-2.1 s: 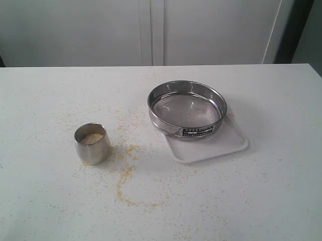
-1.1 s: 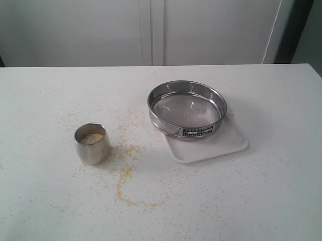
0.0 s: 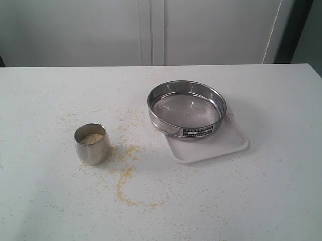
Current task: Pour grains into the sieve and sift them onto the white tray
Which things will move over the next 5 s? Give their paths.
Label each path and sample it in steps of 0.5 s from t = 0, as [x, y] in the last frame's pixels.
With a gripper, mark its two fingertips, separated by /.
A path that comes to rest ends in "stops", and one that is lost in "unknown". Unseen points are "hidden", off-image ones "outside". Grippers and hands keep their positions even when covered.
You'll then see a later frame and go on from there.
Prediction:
robot's left gripper: outside outside outside outside outside [19, 139]/[21, 139] [49, 157]/[51, 158] [64, 153]/[69, 156] [51, 143]/[82, 162] [61, 138]/[89, 156] [79, 131]/[105, 150]

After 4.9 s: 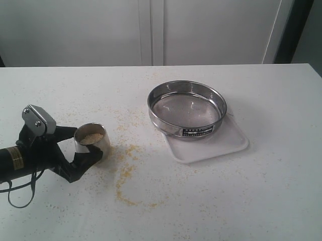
small steel cup: [93, 144] [91, 141] [90, 139] [89, 137] [89, 136] [89, 135] [84, 120] [86, 95] [97, 67] [111, 42] [140, 58]
robot's left gripper: [78, 133]/[104, 152] [84, 131]/[109, 149] [87, 128]/[112, 145] [89, 125]/[114, 142] [94, 127]/[113, 140] [94, 127]/[113, 140] [87, 112]/[109, 122] [75, 94]/[100, 100] [98, 57]/[126, 66] [113, 36]/[140, 52] [139, 46]/[162, 67]

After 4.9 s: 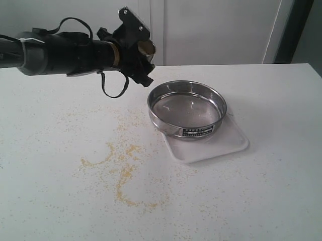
small steel cup: [138, 56] [148, 64] [158, 71] [165, 79] [169, 81] [169, 82] [169, 81] [167, 77] [166, 73] stops
robot's left gripper: [136, 46]/[160, 66] [152, 53]/[169, 80] [160, 51]/[174, 79] [171, 62]/[176, 92] [176, 63]/[176, 94] [174, 65]/[172, 96] [174, 64]/[169, 94] [176, 62]/[166, 91] [180, 58]/[165, 85] [177, 57]/[160, 84] [182, 59]/[164, 85]

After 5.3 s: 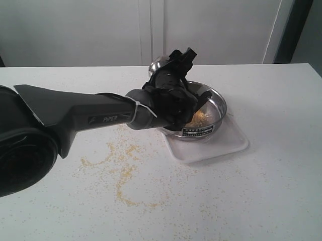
small steel cup: [165, 72] [163, 70] [159, 73] [156, 77] [153, 80] [155, 84] [158, 83] [162, 75] [136, 66] [118, 67] [106, 72]
robot's left gripper: [180, 57]/[162, 84] [176, 51]/[162, 81] [171, 51]/[156, 80] [162, 57]/[152, 87] [159, 60]/[161, 93] [159, 74]/[177, 102] [153, 77]/[177, 96] [159, 73]/[184, 85] [136, 68]/[158, 77] [120, 73]/[140, 83] [108, 72]/[128, 81]

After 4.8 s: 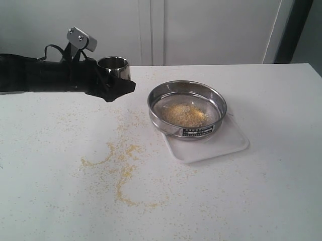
small steel cup: [114, 75] [98, 72] [90, 75] [83, 83] [69, 90] [83, 92] [88, 97] [87, 102] stops
robot's left gripper: [115, 75]/[136, 85] [95, 73]/[117, 82] [84, 73]/[107, 81] [83, 83]/[104, 95] [60, 80]/[89, 87] [78, 84]/[105, 88] [90, 97]/[113, 102] [88, 97]/[110, 105] [86, 96]/[113, 106] [85, 88]/[113, 98] [84, 70]/[113, 80]

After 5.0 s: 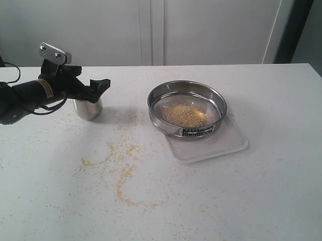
robot's left gripper: [84, 70]/[113, 80] [89, 68]/[98, 69] [72, 68]/[73, 68] [57, 58]/[58, 58] [84, 57]/[86, 56] [90, 49]/[92, 49] [45, 90]/[47, 90] [28, 127]/[30, 128] [19, 126]/[22, 126] outside outside

